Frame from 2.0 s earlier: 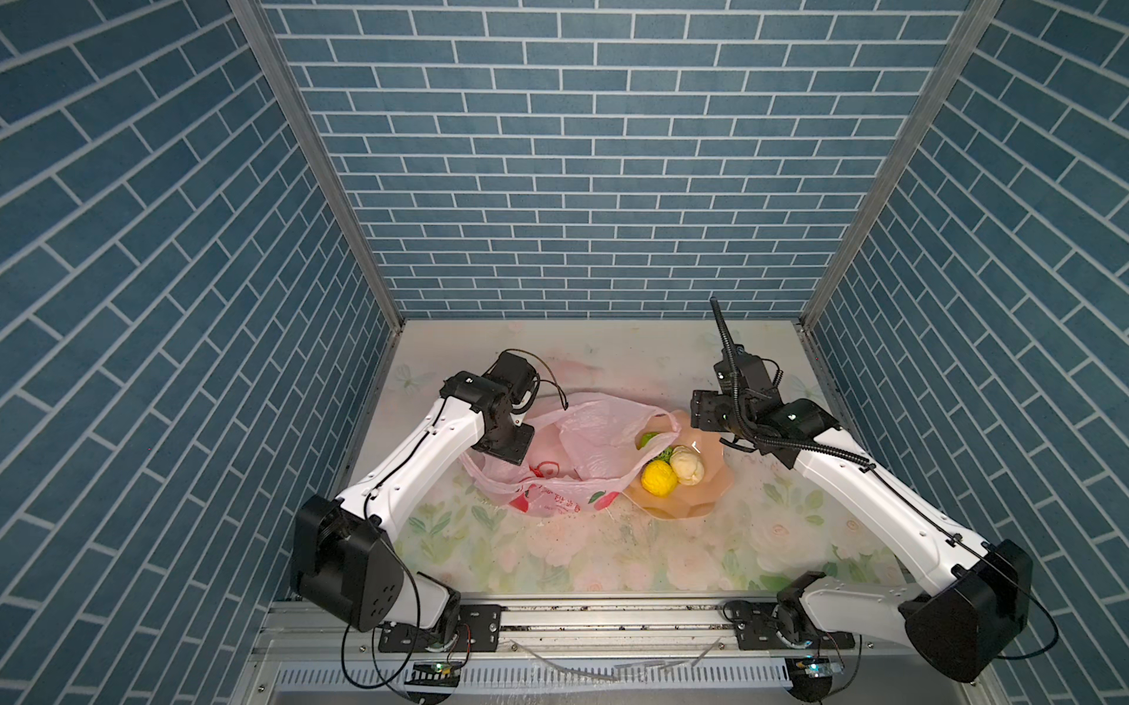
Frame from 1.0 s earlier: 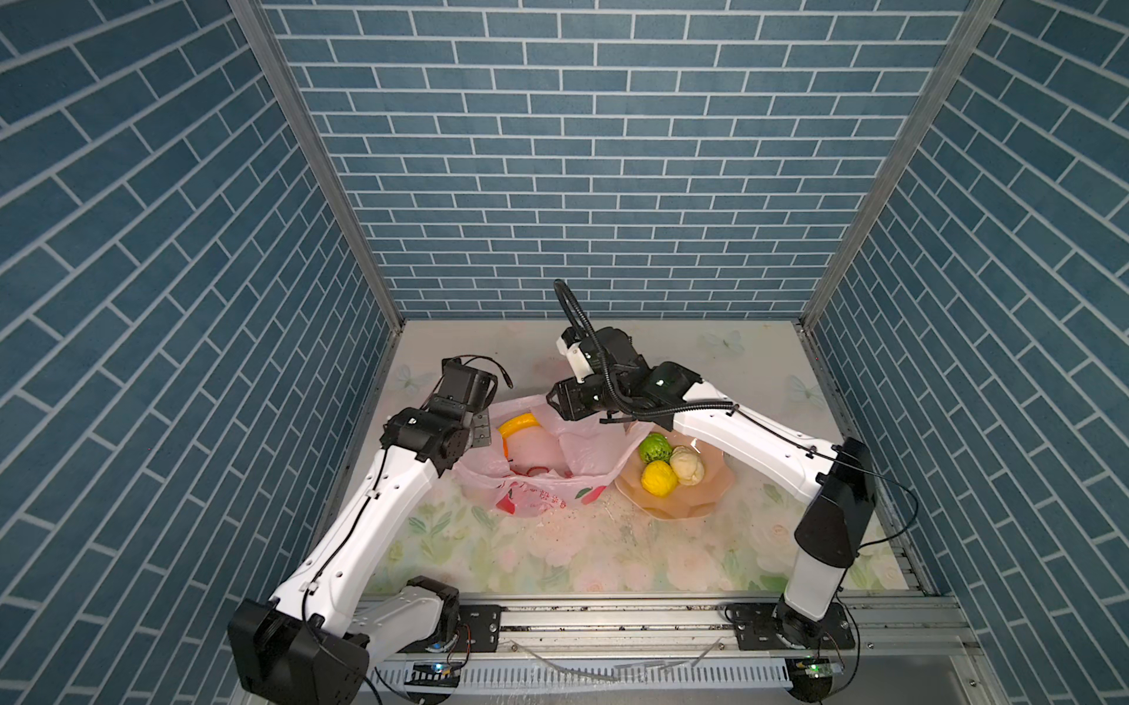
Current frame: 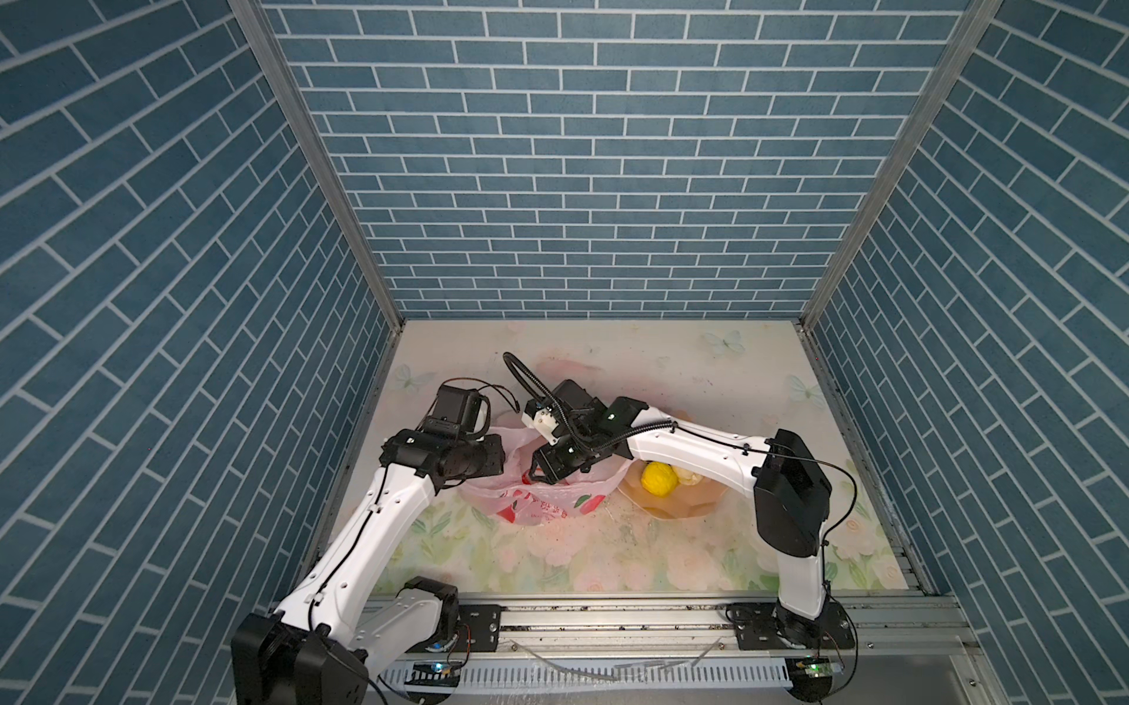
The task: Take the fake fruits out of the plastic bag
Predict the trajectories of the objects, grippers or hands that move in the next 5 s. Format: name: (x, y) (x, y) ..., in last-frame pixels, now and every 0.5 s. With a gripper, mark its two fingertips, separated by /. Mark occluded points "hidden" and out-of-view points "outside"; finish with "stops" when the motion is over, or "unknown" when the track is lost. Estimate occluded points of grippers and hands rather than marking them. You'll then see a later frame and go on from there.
left gripper: (496, 471)/(499, 465) (503, 470)/(506, 465) (507, 470)/(511, 464) (503, 450)/(507, 444) (496, 411)/(499, 405) (487, 441)/(490, 435) (487, 468)/(491, 462) (491, 476)/(494, 471) (495, 483)/(499, 477) (500, 491)/(503, 486) (504, 499)/(508, 494)

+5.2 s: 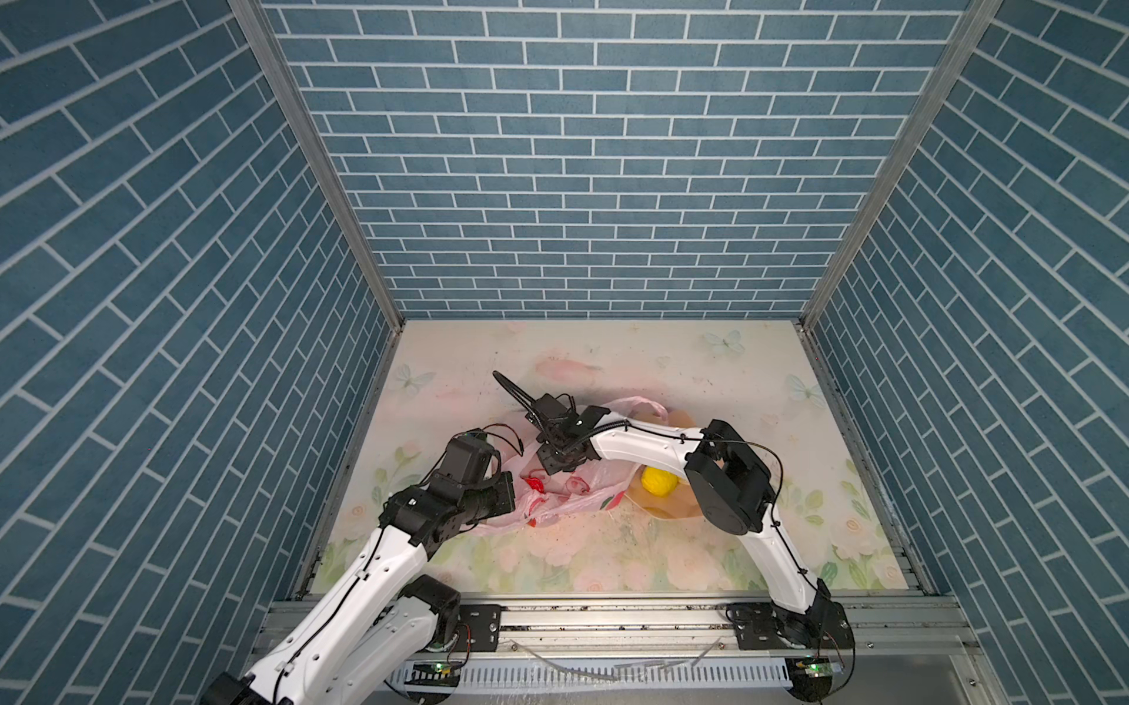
pink plastic bag: (563, 464) (560, 464) (559, 464) (558, 464) (554, 460) (554, 456) (554, 439) (549, 431) (545, 432) stops
yellow banana: hidden hidden hidden hidden hidden hidden (510, 425) (530, 425) (544, 420) (570, 414) (606, 401)
left gripper: (506, 502)/(510, 497) (501, 502)/(505, 497) (499, 502)/(503, 497) (501, 504)/(505, 499) (501, 506)/(505, 501) (505, 501)/(508, 495) (508, 481)/(512, 476) (505, 468)/(508, 463) (503, 459)/(506, 454) (494, 448)/(498, 443) (495, 446)/(499, 441)
right gripper: (550, 471)/(538, 455) (553, 469)/(541, 453) (552, 474)/(542, 458) (550, 472)/(542, 458) (547, 460)/(540, 449) (545, 455)/(538, 444) (538, 444)/(534, 432) (550, 441)/(548, 427) (573, 427)/(572, 413) (604, 416)/(604, 404) (643, 406)/(643, 393)

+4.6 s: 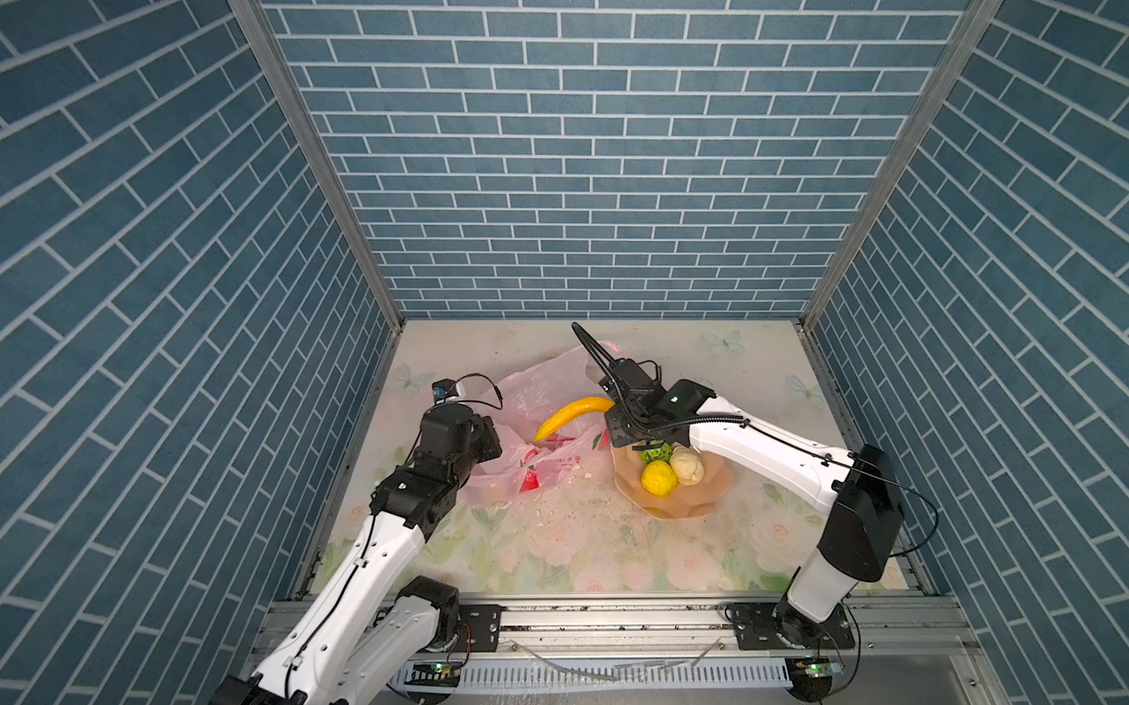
pink plastic bag: (536, 428) (538, 428) (538, 428) (538, 428) (538, 428) (537, 425) (540, 424) (550, 428) (559, 431) stops
yellow banana: (575, 412) (614, 398) (658, 423) (665, 428) (663, 430) (664, 433) (667, 436) (671, 438) stops
left gripper: (492, 446)/(496, 441) (496, 446)/(499, 441) (496, 446)/(499, 441) (496, 446)/(499, 441) (496, 446)/(499, 441) (496, 435)/(499, 430) (496, 429)/(500, 423) stops
right gripper: (610, 414)/(610, 402) (651, 404)/(651, 391) (690, 428)/(692, 416) (697, 437)/(700, 425) (693, 441)/(697, 428) (692, 451)/(700, 436) (680, 451)/(688, 435) (651, 438)/(651, 420) (622, 426)/(614, 405) (566, 447)/(558, 426) (543, 461)/(536, 441)

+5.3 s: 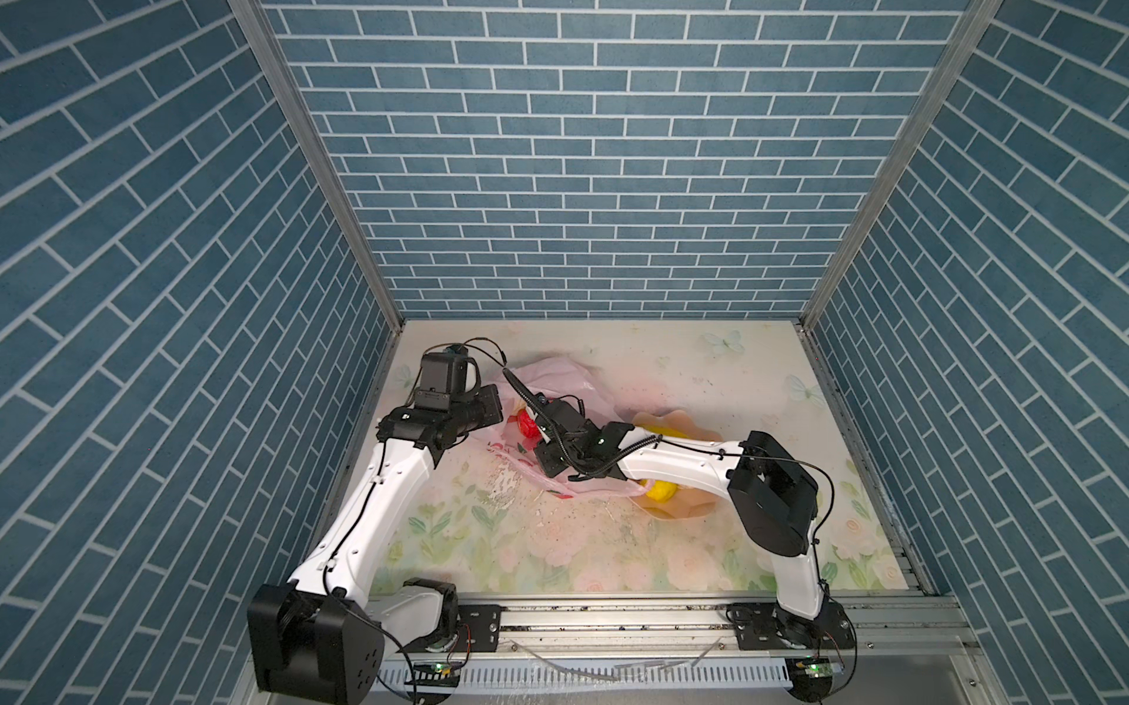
red fruit: (531, 423) (531, 421) (531, 419) (533, 417) (533, 416) (532, 416) (533, 416) (542, 422) (564, 432) (626, 440) (671, 449)
left gripper: (496, 416)/(499, 411) (499, 421)/(502, 416) (501, 426)/(505, 420) (503, 430)/(507, 425) (504, 433)/(508, 427) (502, 436)/(506, 431) (500, 439)/(503, 434) (497, 436)/(500, 431) (496, 432)/(499, 427) stops
right gripper: (542, 464)/(536, 442) (532, 452)/(535, 432) (523, 441)/(535, 422) (520, 433)/(540, 415) (521, 429)/(541, 412) (523, 429)/(540, 409) (526, 431)/(542, 407) (538, 438)/(552, 412) (561, 448)/(575, 421) (622, 456)/(636, 429) (667, 467)/(680, 439)

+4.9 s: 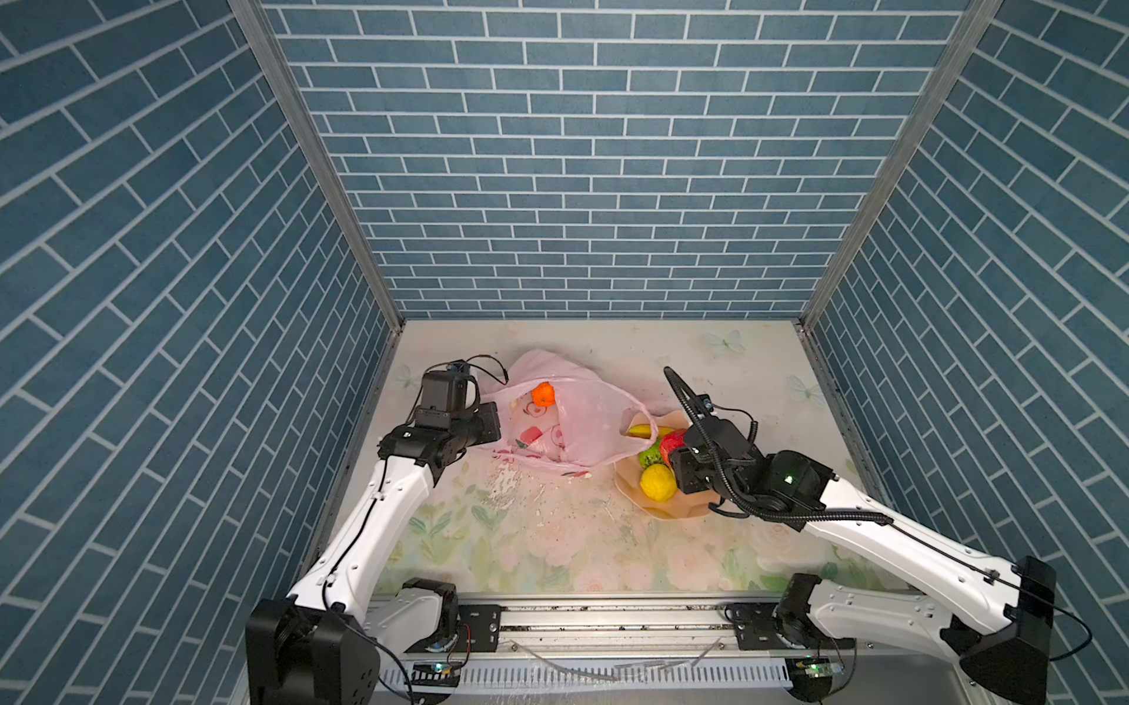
pink plastic bag: (563, 416) (540, 428) (528, 437) (530, 439) (531, 439) (534, 438) (537, 439) (539, 443) (541, 448) (535, 446) (532, 443)
red fruit: (676, 446) (654, 464) (639, 464) (635, 462) (635, 462) (633, 462) (632, 462) hidden hidden hidden hidden
small orange fruit: (543, 395) (533, 409) (519, 416) (514, 417) (513, 416) (513, 416) (514, 417) (515, 421) (516, 425) (510, 425) (507, 426)
left gripper: (494, 432)/(497, 427) (468, 428)/(471, 423) (461, 438)/(464, 433) (465, 442)/(469, 437) (468, 442)/(471, 437) (471, 439)/(474, 434) (473, 441)/(476, 436) (473, 452)/(476, 447) stops
right gripper: (670, 464)/(684, 435) (651, 479)/(663, 451) (636, 479)/(647, 451) (630, 480)/(643, 449) (630, 481)/(644, 448) (634, 478)/(645, 445) (621, 474)/(626, 442) (580, 470)/(577, 442) (542, 467)/(531, 444) (539, 478)/(525, 458) (522, 471)/(510, 451)

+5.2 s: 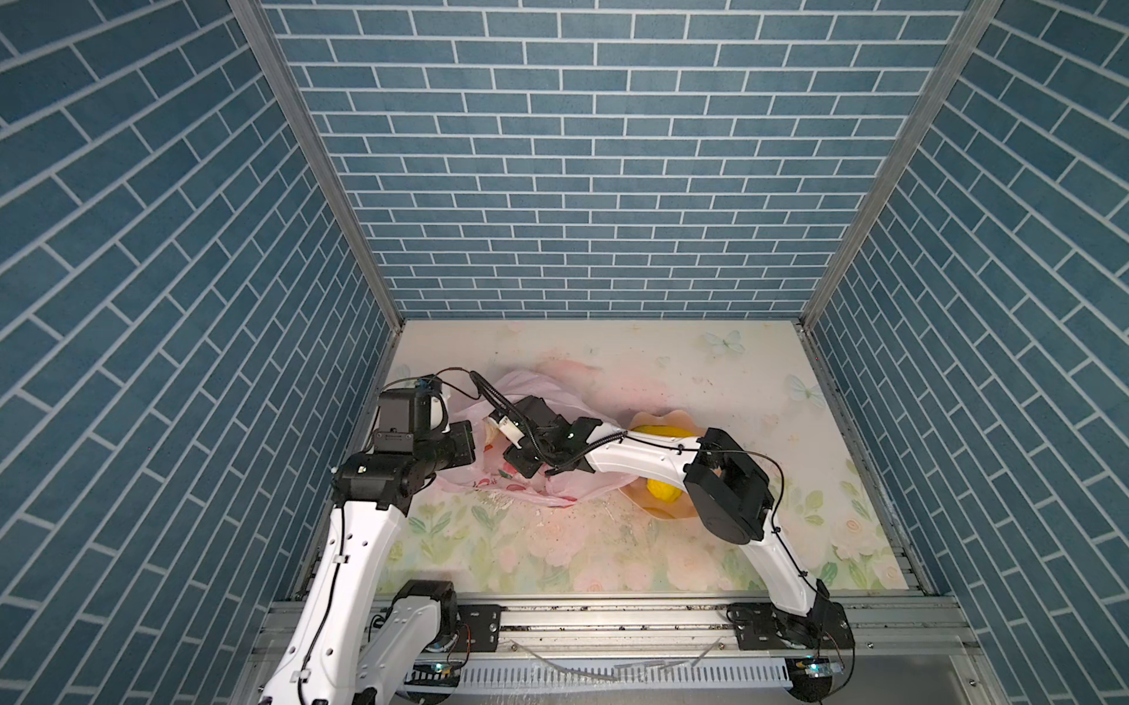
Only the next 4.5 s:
pink plastic bag: (531, 442) (531, 439) (532, 435) (532, 434) (530, 434) (529, 432) (535, 426) (542, 414) (543, 403) (545, 392)
small orange fruit: (506, 427) (506, 425) (506, 427) (506, 429) (506, 430) (508, 428) (518, 427) (536, 424) (603, 422) (669, 420)
left gripper: (469, 453)/(473, 448) (471, 462)/(475, 456) (473, 467)/(477, 461) (476, 470)/(480, 464) (478, 471)/(482, 465) (478, 471)/(482, 465) (478, 456)/(482, 451) (477, 441)/(480, 435) (479, 427)/(483, 422) (481, 413)/(485, 408)
right gripper: (517, 469)/(505, 449) (508, 460)/(501, 439) (502, 449)/(500, 426) (499, 443)/(500, 419) (499, 441)/(503, 419) (503, 439)/(508, 418) (516, 439)/(519, 417) (536, 437)/(538, 414) (601, 435)/(605, 412) (666, 434)/(671, 411)

